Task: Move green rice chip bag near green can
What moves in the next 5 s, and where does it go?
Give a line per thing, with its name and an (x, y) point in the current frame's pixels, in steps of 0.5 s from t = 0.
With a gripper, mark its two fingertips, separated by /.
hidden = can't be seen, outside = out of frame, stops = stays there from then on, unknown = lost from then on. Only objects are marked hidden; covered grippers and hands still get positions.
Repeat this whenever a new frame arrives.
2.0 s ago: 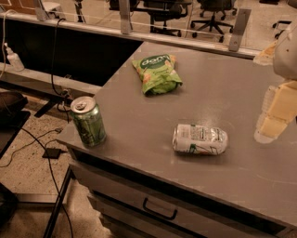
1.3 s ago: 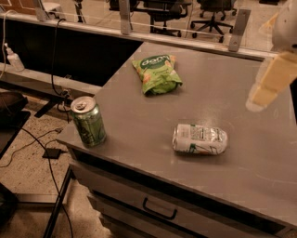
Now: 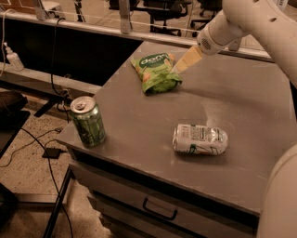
green rice chip bag: (156, 73) (156, 73) (156, 73) (156, 73) (156, 73) (156, 73) (156, 73) (156, 74) (156, 73) (155, 72) (161, 63)
robot gripper: (174, 72)/(187, 54) (174, 67)/(185, 52) (168, 53)/(180, 46) (157, 45)/(171, 43) (144, 54)/(163, 50) (140, 64)/(167, 60) (136, 74)/(174, 68) (140, 82)/(170, 73) (142, 83)/(165, 74) (143, 81)/(162, 74) (151, 73)/(167, 65)

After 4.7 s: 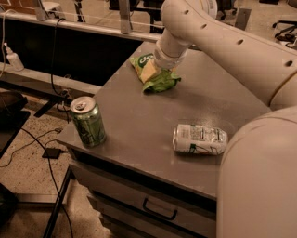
green rice chip bag: (155, 72) (165, 59) (171, 51) (176, 47) (174, 47) (173, 53) (171, 55) (169, 58) (153, 72) (139, 84) (137, 84)
robot gripper: (143, 81)/(161, 74) (155, 69)/(170, 61) (163, 62)/(177, 53) (168, 59)/(182, 50) (168, 60)/(181, 51) (172, 68)/(182, 56) (173, 72)/(182, 59) (172, 75)/(180, 62) (164, 87)/(167, 72) (156, 98)/(155, 81) (155, 98)/(153, 81)

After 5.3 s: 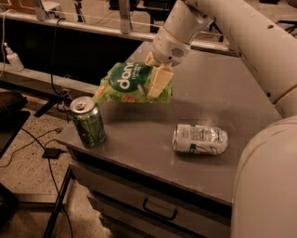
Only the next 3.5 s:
green rice chip bag: (133, 84) (126, 86) (120, 89) (118, 92) (116, 95) (116, 98) stops
robot gripper: (150, 97)/(149, 80) (143, 99)/(141, 83) (136, 101)/(134, 86) (133, 104)/(130, 88) (130, 107)/(127, 91) (135, 113)/(116, 83) (144, 113)/(124, 71) (160, 108)/(142, 63)

